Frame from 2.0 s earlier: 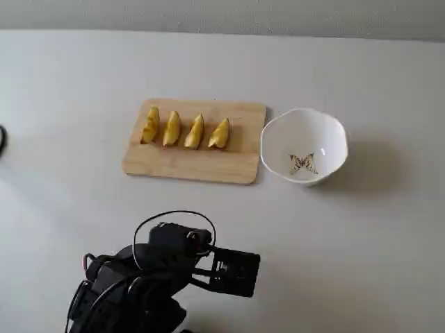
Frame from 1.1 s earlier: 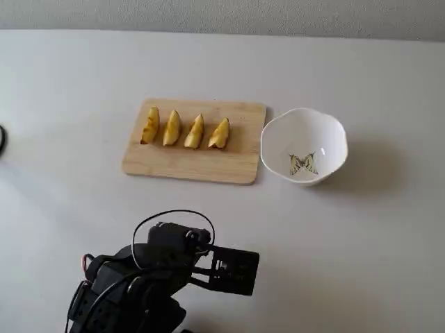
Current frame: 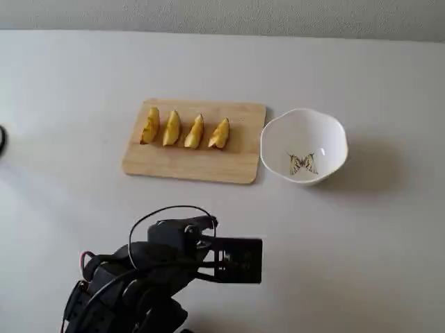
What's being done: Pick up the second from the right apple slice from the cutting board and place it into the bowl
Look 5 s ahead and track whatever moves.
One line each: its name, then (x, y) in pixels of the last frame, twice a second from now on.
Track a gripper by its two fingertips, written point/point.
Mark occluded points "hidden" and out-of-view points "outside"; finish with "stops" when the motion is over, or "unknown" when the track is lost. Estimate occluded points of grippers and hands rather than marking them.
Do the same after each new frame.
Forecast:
apple slice with browned flesh: (195, 132) (195, 132) (195, 132) (195, 132) (196, 133) (197, 135) (198, 102) (239, 109) (306, 156) (304, 164) (304, 164)
gripper: (216, 235)/(218, 226) (165, 188)/(146, 158) (180, 129)/(152, 106) (214, 135)/(191, 116) (209, 142)/(189, 126) (209, 142)/(203, 136) (193, 109)/(187, 101) (285, 94)/(285, 81) (309, 146)/(313, 111) (278, 70)/(279, 53) (113, 86)/(112, 82)

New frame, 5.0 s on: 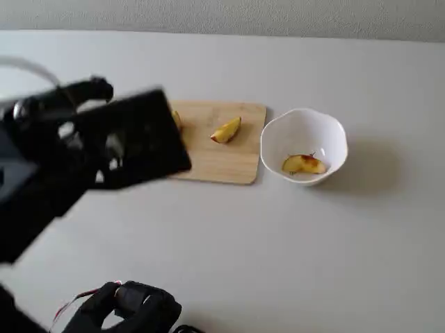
gripper: (113, 86)/(112, 82) (190, 195)/(190, 193) (199, 238)/(200, 236) stops

